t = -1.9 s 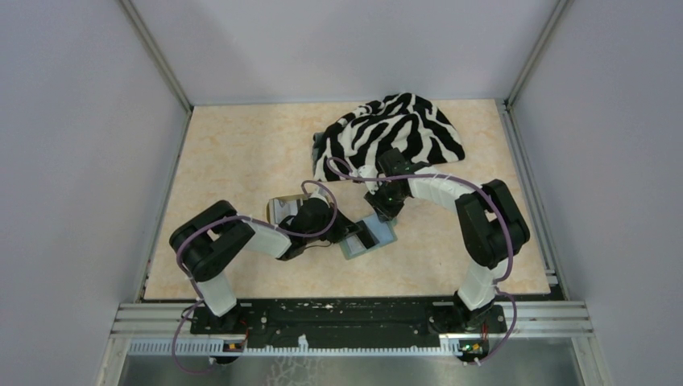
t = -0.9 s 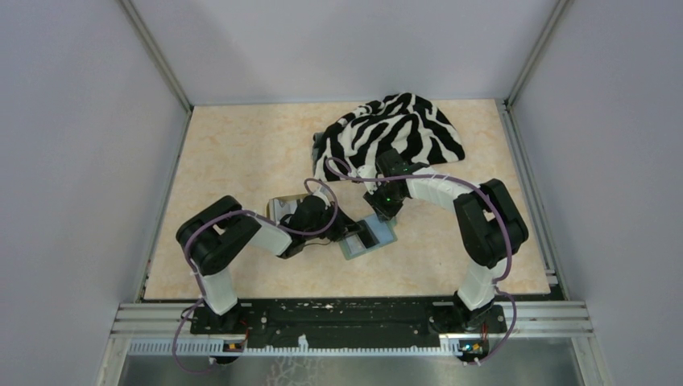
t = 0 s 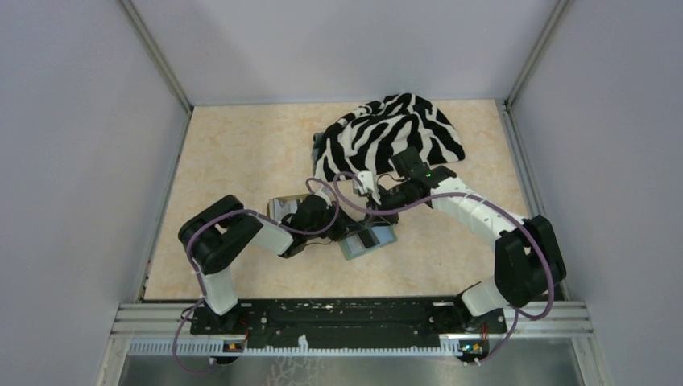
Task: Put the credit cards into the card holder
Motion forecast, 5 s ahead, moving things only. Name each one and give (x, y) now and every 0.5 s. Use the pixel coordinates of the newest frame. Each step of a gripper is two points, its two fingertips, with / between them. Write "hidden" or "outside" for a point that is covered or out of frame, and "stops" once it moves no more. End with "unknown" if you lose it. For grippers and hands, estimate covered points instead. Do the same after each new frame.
black credit card: (366, 237) (367, 236) (368, 235) (368, 234) hidden hidden hidden hidden (374, 225) stops
robot's right gripper: (364, 226)/(364, 223) (360, 244)/(360, 244) (355, 242)/(355, 242) (357, 241)/(357, 241) (362, 237)/(362, 237) (366, 234)/(366, 234) (371, 230)/(371, 230) stops

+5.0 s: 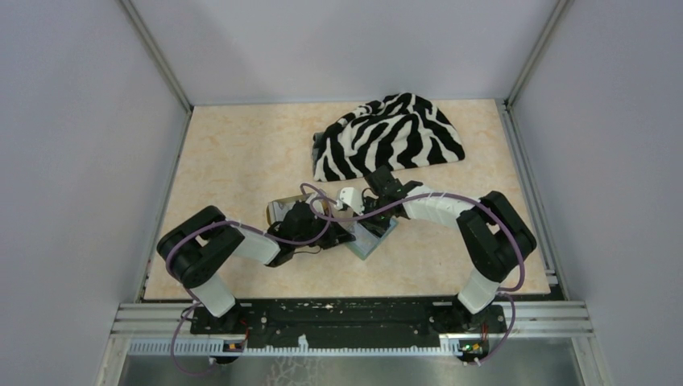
robot's left gripper: (354, 237)/(354, 237) (354, 233)/(354, 233) (344, 235)/(345, 235) (355, 241)/(356, 241) (366, 231)/(367, 231) (367, 231)/(368, 230) (364, 232)/(366, 231) (358, 235)/(358, 235) (352, 238)/(352, 238) stops
robot's right gripper: (369, 227)/(369, 226) (368, 221)/(369, 217) (377, 212)/(382, 204) (380, 216)/(386, 208) (382, 215)/(386, 210) (382, 217)/(386, 214) (378, 219)/(382, 215) (364, 225)/(370, 211) (367, 228)/(372, 212) stops

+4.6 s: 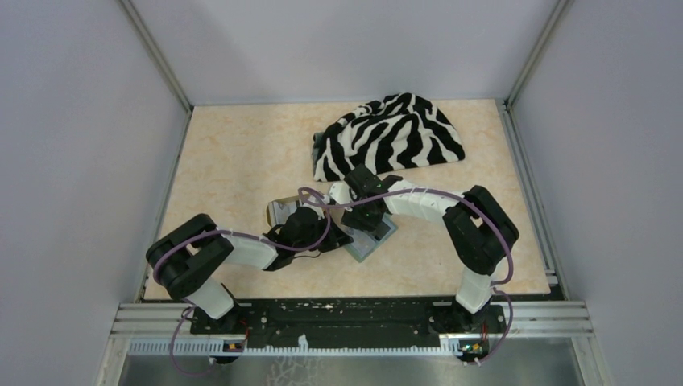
robot's left gripper: (351, 239)/(352, 239) (351, 239)/(351, 239) (349, 231)/(351, 231) (314, 219)/(329, 221) (322, 247)/(332, 241) (337, 255)/(349, 245) (344, 248)/(354, 237) (347, 242)/(355, 234) (362, 226)/(370, 220) (368, 225)/(376, 222) (371, 225)/(375, 224)
robot's right gripper: (367, 231)/(373, 212) (368, 230)/(373, 212) (369, 223)/(376, 205) (372, 195)/(387, 167) (387, 214)/(401, 202) (389, 219)/(398, 212) (390, 218)/(393, 216) (388, 221)/(390, 219) (383, 223)/(385, 222) (384, 213)/(391, 207) (383, 213)/(390, 206)

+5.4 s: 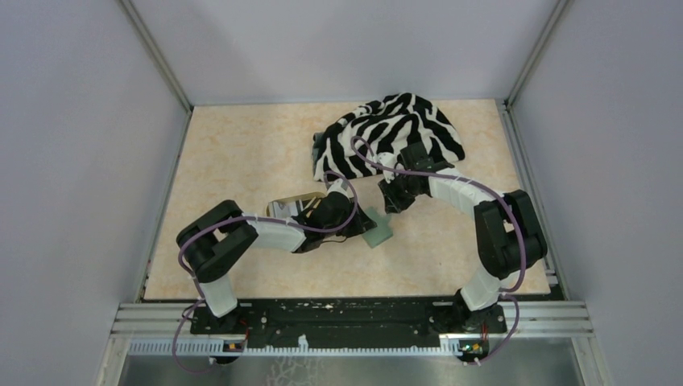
robot's right gripper: (386, 211)/(389, 208) (382, 209)/(382, 209) (375, 209)/(375, 209) (376, 211)/(376, 211) (377, 214)/(378, 214) (381, 220)/(382, 217) (381, 220)/(384, 212) (386, 228)/(382, 214) (379, 216)/(377, 208) stops

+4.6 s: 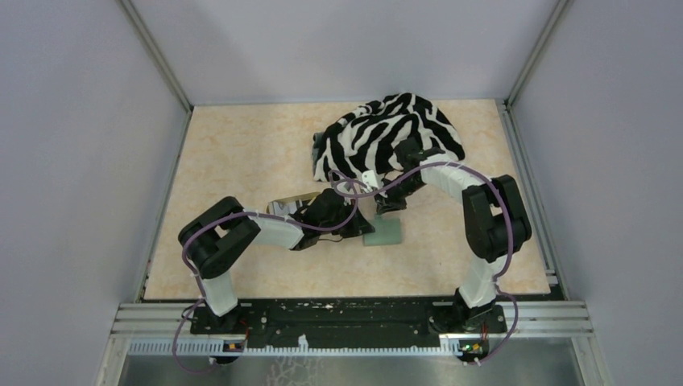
robot's right gripper: (377, 214)/(377, 213) (379, 215)/(379, 215) (385, 226)/(385, 226) (384, 226)/(384, 226) (384, 230)/(384, 230) stops

